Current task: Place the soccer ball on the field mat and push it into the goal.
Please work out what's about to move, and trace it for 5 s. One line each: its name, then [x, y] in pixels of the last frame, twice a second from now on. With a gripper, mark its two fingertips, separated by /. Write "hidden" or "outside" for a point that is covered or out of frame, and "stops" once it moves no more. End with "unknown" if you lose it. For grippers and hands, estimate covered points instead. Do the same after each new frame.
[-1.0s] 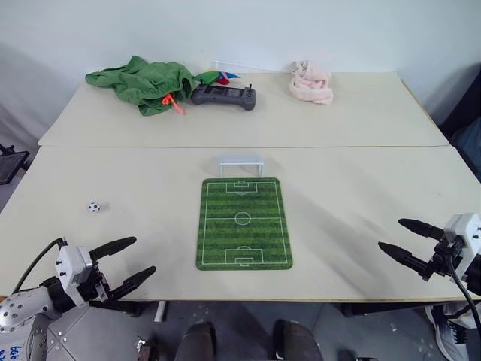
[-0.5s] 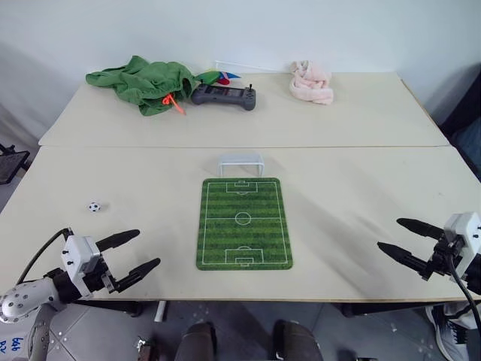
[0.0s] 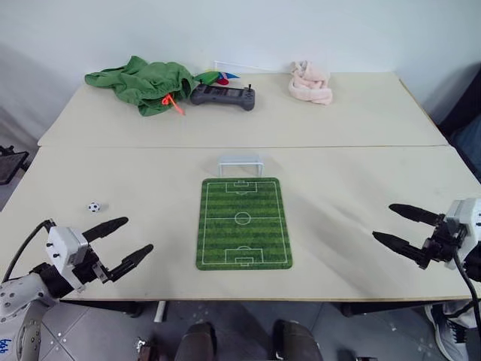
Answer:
small soccer ball: [94, 207] [94, 207] [93, 208] hidden hidden hidden [237, 254] [243, 255] stops
left gripper: [128, 219]/[153, 246] [78, 189]/[115, 195] [81, 202]/[114, 204] [93, 202]/[109, 204] [134, 213]/[144, 217] [192, 231]/[198, 239] [250, 248]/[253, 262] [256, 249]/[259, 262] [259, 246]/[263, 268] [256, 249]/[259, 273] [251, 260]/[252, 272]
right gripper: [389, 206]/[372, 232] [386, 207]/[369, 233] [387, 212]/[370, 239] [389, 209]/[372, 235] [390, 216]/[374, 247] [390, 232]/[377, 269] [390, 247]/[380, 290] [391, 248]/[380, 289] [393, 246]/[380, 286] [395, 242]/[382, 280] [397, 236]/[385, 274]

